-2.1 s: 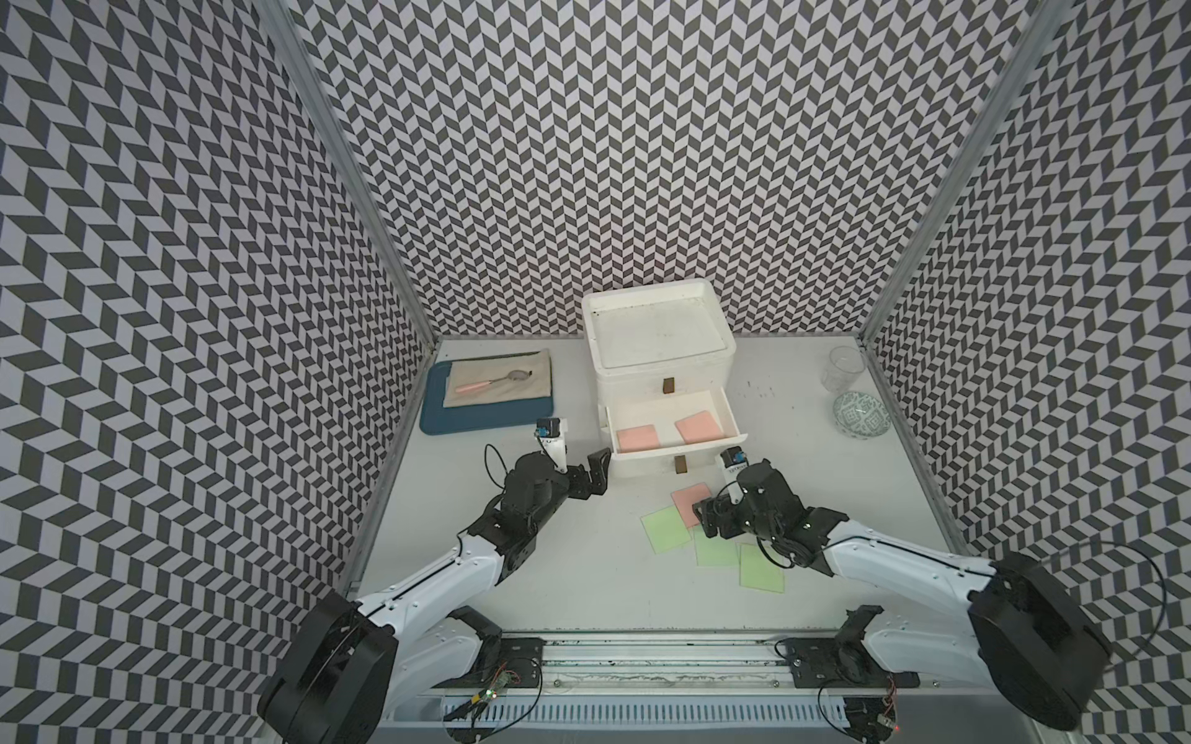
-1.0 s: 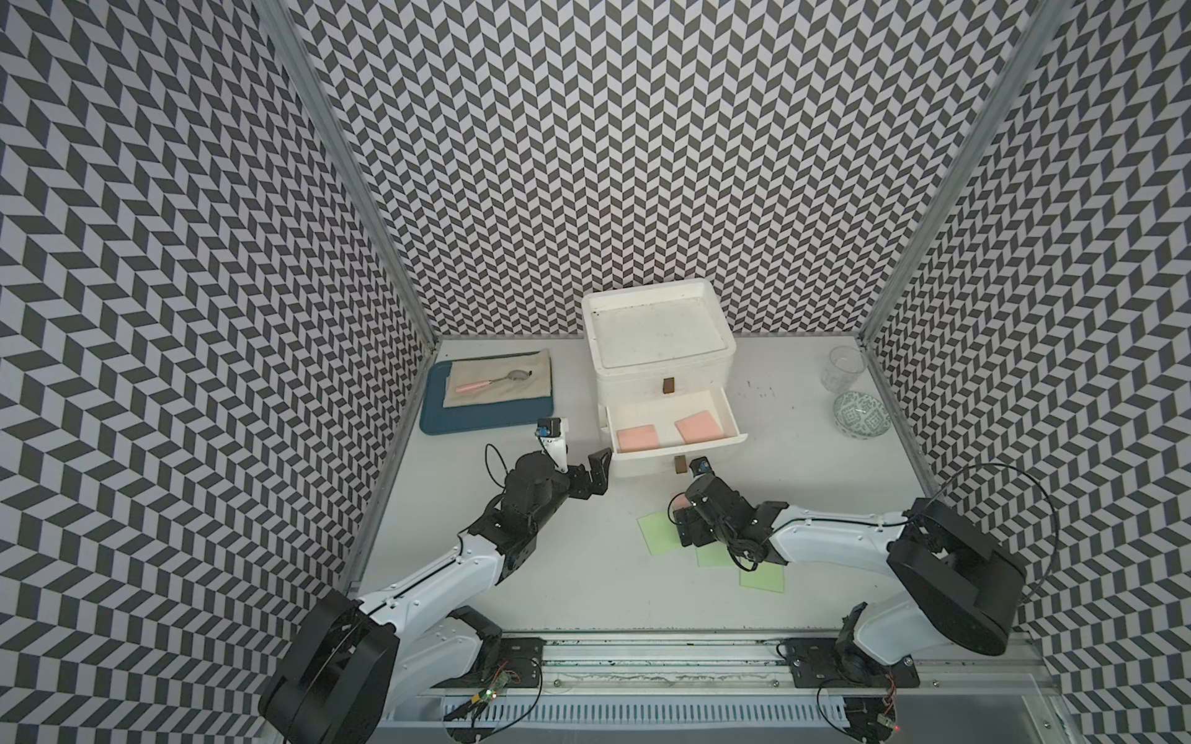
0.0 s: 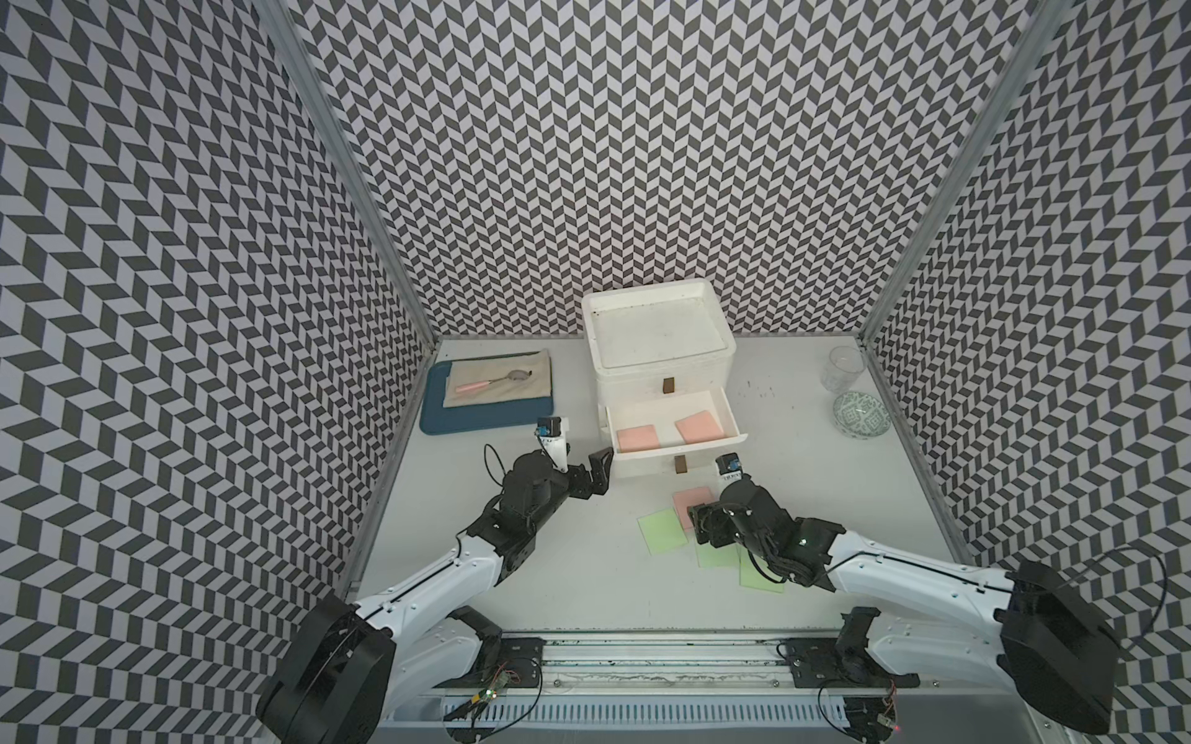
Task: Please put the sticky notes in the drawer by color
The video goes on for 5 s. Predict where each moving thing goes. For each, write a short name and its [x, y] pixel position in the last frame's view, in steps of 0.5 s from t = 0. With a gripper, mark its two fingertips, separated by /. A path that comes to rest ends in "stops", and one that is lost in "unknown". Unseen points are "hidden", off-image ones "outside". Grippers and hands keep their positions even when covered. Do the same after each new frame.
pink sticky note: [694, 508] [690, 508] [693, 507] [695, 505] [697, 504] [700, 497] [697, 487] [691, 476] [686, 465] [677, 458] [663, 443]
robot's left gripper: [569, 446]/[610, 450] [569, 446]/[611, 450] [570, 446]/[611, 450] [571, 446]/[612, 450] [571, 446]/[612, 450] [570, 444]/[611, 449] [603, 440]/[633, 443] [646, 460]/[662, 460] [668, 457]/[677, 455] [671, 451]/[672, 451] [646, 427]/[647, 427]
robot's right gripper: [689, 510]/[727, 499] [674, 515]/[714, 503] [679, 515]/[716, 506] [686, 513]/[727, 505] [683, 512]/[715, 504] [693, 516]/[722, 508] [691, 513]/[716, 501] [680, 489]/[705, 474] [676, 489]/[701, 472] [677, 485]/[706, 464] [692, 462]/[710, 448]

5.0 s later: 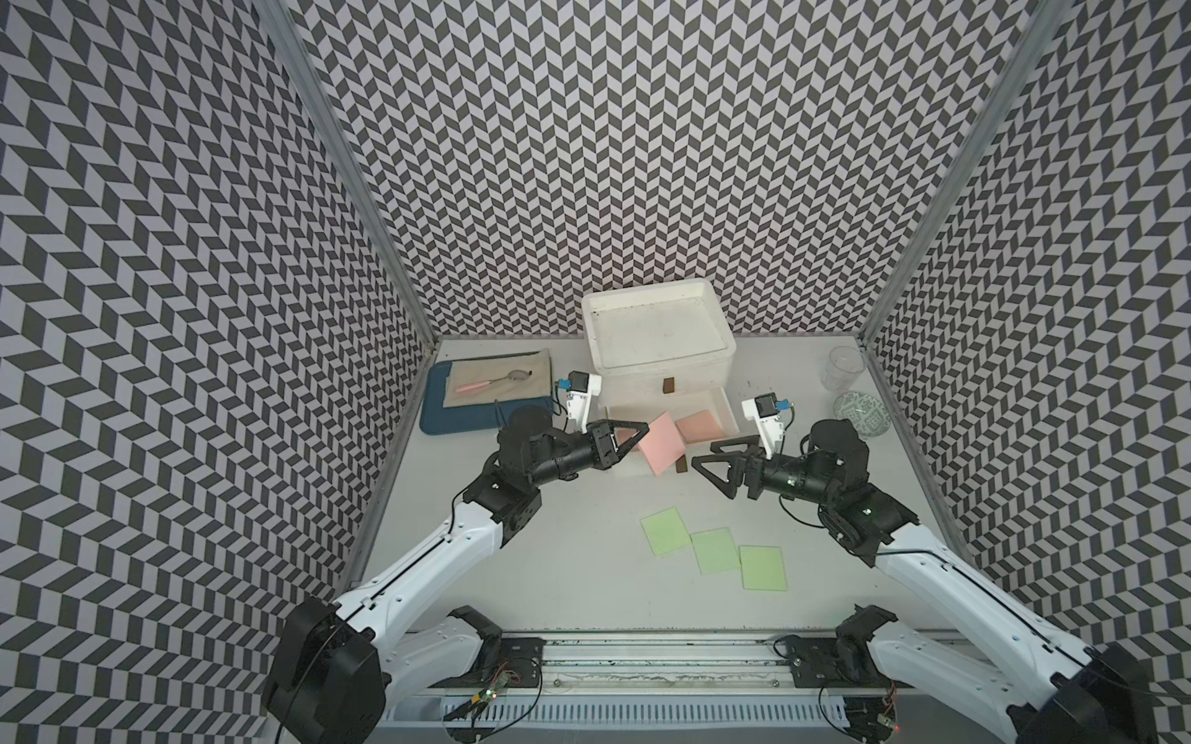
pink sticky note: [663, 443] [670, 454] [674, 463] [690, 441] [675, 418] [657, 416] [652, 426] stops
robot's left gripper: [646, 427]/[647, 427] [656, 435]/[657, 436] [661, 443]/[662, 443] [648, 436]/[655, 437] [597, 436]/[619, 436] [570, 450]/[594, 452] [571, 450]/[595, 452] [571, 450]/[595, 451] [572, 448]/[596, 450] [587, 459]/[610, 462] [589, 458]/[611, 462]
robot's right gripper: [692, 462]/[710, 448] [681, 485]/[683, 473] [690, 472]/[689, 464] [697, 460]/[697, 459] [693, 424]/[694, 425] [657, 423]/[660, 423] [658, 435]/[662, 434] [658, 427]/[677, 425] [670, 476]/[692, 471] [673, 468]/[691, 465] [684, 462]/[687, 462]

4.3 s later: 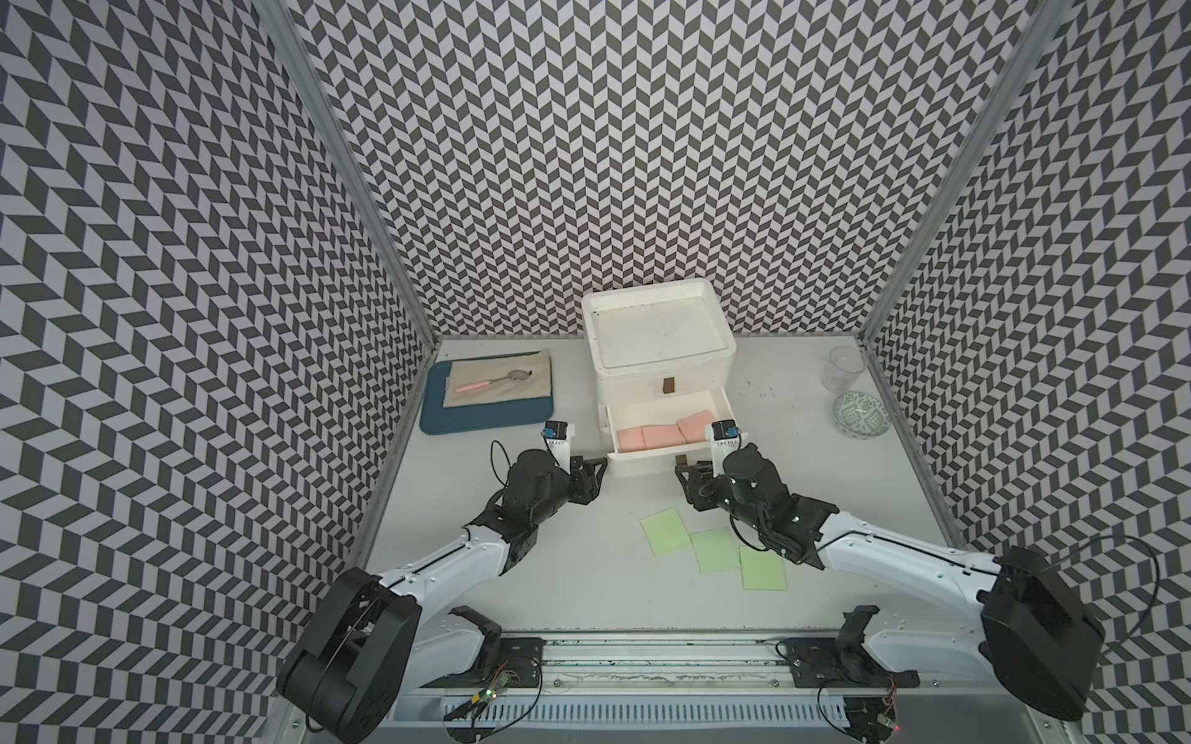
pink sticky note: [661, 435] [660, 431] [659, 426] [653, 417] [652, 415] [656, 420] [653, 420] [649, 416] [649, 411] hidden hidden
white drawer with brown tab: [664, 368] [664, 364] [663, 361] [656, 353] [654, 350] [658, 353] [654, 357] [652, 363] [660, 376] [664, 388] [664, 398]
robot's left gripper: [584, 459]/[607, 462] [588, 458]/[610, 462] [588, 457]/[611, 461] [584, 455]/[607, 458] [565, 403]/[589, 399] [581, 297]/[606, 289] [581, 320]/[591, 317] [577, 323]/[585, 322] [596, 336]/[604, 335] [591, 345]/[599, 344] [591, 349]/[599, 348]
robot's right gripper: [676, 469]/[697, 465] [678, 464]/[686, 463] [683, 456]/[686, 455] [671, 436]/[674, 435] [671, 440]/[674, 439] [672, 443]/[675, 442] [674, 446]/[676, 446] [658, 436]/[661, 435] [665, 431]/[668, 431] [664, 433]/[668, 433] [673, 420]/[687, 419]

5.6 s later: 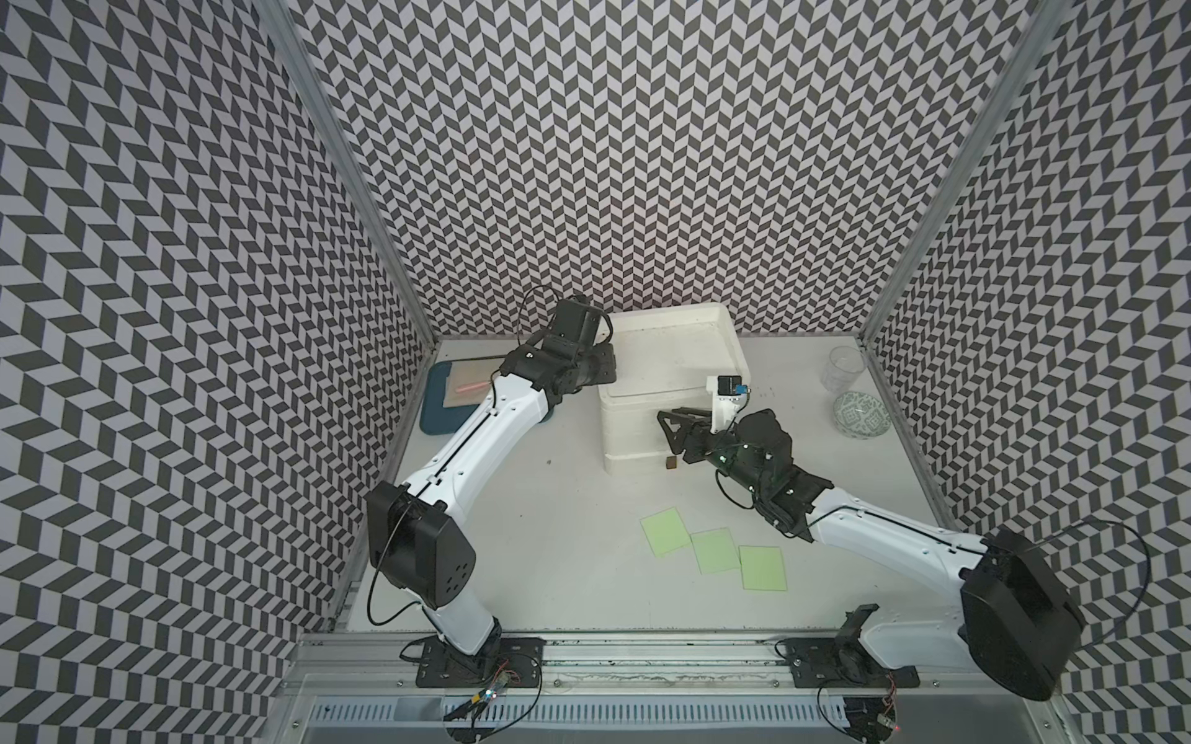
white drawer with brown tab: [676, 396] [676, 396] [677, 392] [677, 391] [682, 411] [686, 424] stops
robot's left gripper: [596, 363]/[609, 362] [596, 364]/[609, 363] [597, 363]/[610, 362] [597, 363]/[610, 361] [597, 363]/[610, 361] [597, 363]/[611, 361] [594, 363]/[616, 360] [571, 392]/[593, 390] [560, 437]/[580, 435] stops
robot's right gripper: [661, 412]/[682, 410] [674, 414]/[696, 413] [668, 415]/[687, 414] [683, 411]/[685, 411] [688, 448]/[690, 448] [694, 470]/[698, 469] [704, 487]/[734, 481] [719, 536]/[760, 542] [737, 559]/[780, 572] [742, 559]/[789, 570] [737, 564]/[779, 571]

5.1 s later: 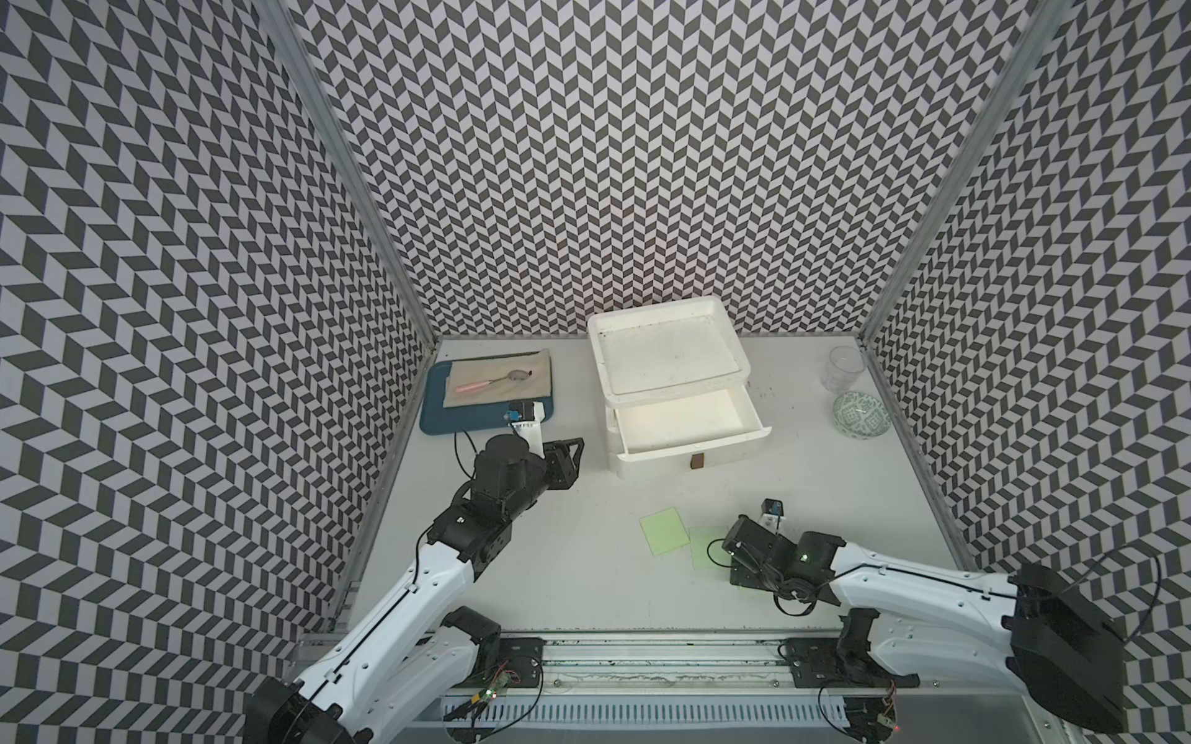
green sticky note: hidden hidden hidden hidden [715, 528] [688, 525] [679, 521] [675, 517] [671, 512] [667, 504] [660, 447]
robot's left gripper: [563, 443]/[583, 442] [565, 444]/[584, 443] [566, 444]/[586, 442] [589, 449]/[607, 450] [635, 481]/[650, 484] [638, 498]/[657, 503] [646, 510]/[666, 514] [654, 503]/[670, 507] [660, 495]/[675, 498] [666, 493]/[668, 494] [652, 427]/[656, 427]
robot's right gripper: [735, 565]/[776, 571] [724, 580]/[772, 583] [726, 581]/[768, 584] [728, 551]/[767, 555] [709, 543]/[739, 538] [683, 543]/[709, 532] [667, 540]/[693, 524] [672, 530]/[700, 515] [658, 525]/[687, 509] [658, 524]/[691, 504] [712, 495]/[744, 482]

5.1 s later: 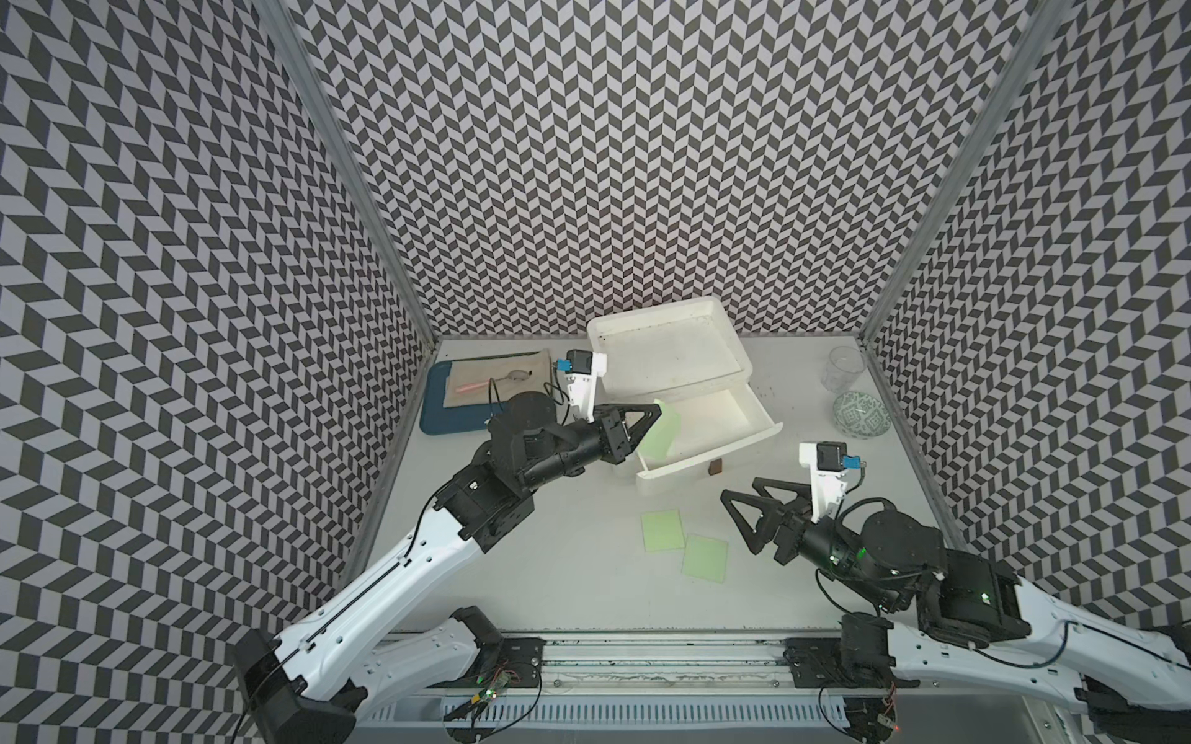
green sticky note: [659, 433] [679, 436] [696, 439] stops
robot's left gripper: [655, 410]/[660, 410] [687, 403]/[694, 403] [645, 406]/[660, 408] [601, 456]/[620, 457] [590, 475]/[608, 475] [593, 479]/[611, 480] stops
robot's right gripper: [720, 495]/[751, 483] [715, 513]/[750, 502] [686, 550]/[729, 538] [686, 577]/[731, 570] [675, 568]/[724, 565] [675, 566]/[725, 563] [692, 564]/[743, 565] [701, 551]/[752, 553] [697, 555]/[745, 550] stops

